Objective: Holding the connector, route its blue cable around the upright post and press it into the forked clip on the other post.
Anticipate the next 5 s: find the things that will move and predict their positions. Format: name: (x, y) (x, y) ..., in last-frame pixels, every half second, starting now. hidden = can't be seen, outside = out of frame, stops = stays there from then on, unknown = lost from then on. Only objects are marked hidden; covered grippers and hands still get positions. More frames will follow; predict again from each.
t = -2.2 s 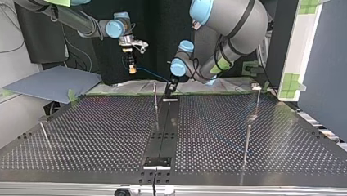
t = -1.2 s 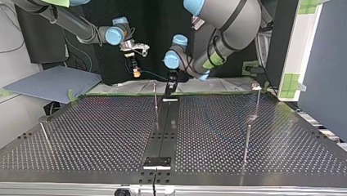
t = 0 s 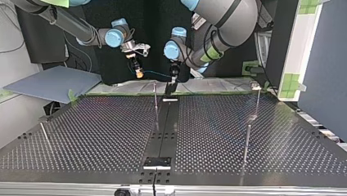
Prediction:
blue cable with connector: (199, 100) (199, 100) (199, 100) (197, 101) (195, 101) (193, 102) (193, 102) (194, 102) (193, 104) (193, 105) (192, 107)
robot's left gripper: (174, 79) (173, 82) (173, 83) (171, 84) (170, 85) (167, 85) (166, 83) (168, 84) (168, 85) (168, 92) (168, 97)
robot's right gripper: (141, 73) (140, 74) (138, 74) (135, 77) (127, 81) (123, 82) (124, 82) (124, 81) (124, 82) (122, 85) (121, 88)

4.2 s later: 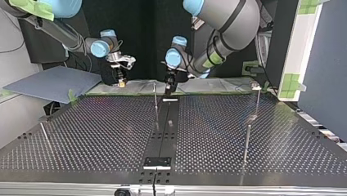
robot's left gripper: (168, 88) (168, 95) (168, 97) (170, 93) (169, 86) (164, 85) (160, 83) (162, 79) (162, 77) (162, 77) (162, 73)

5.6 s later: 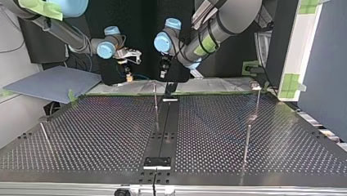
blue cable with connector: (194, 108) (196, 107) (198, 104) (198, 103) (198, 102) (198, 101) (198, 101) (198, 100) (197, 99) (196, 100) (194, 102)
robot's left gripper: (163, 74) (165, 75) (168, 75) (168, 75) (172, 80) (174, 81) (172, 80) (170, 80) (163, 76) (163, 81) (163, 85)
robot's right gripper: (130, 77) (132, 74) (135, 73) (135, 73) (136, 73) (136, 73) (136, 73) (134, 74) (132, 78) (128, 81) (127, 83)

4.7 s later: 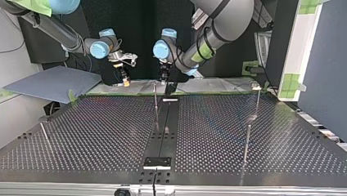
blue cable with connector: (195, 101) (194, 102) (193, 104) (192, 106) stops
robot's left gripper: (163, 83) (164, 86) (165, 89) (165, 92) (165, 93) (163, 92) (160, 86) (158, 84) (159, 81) stops
robot's right gripper: (127, 82) (127, 84) (126, 85) (124, 87) stops

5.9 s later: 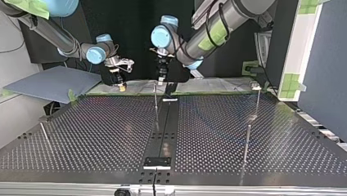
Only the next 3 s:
robot's left gripper: (160, 81) (165, 78) (168, 74) (174, 68) (177, 61) (182, 52) (191, 39)
robot's right gripper: (123, 87) (123, 87) (122, 87) (122, 87) (122, 87) (119, 87) (111, 89)

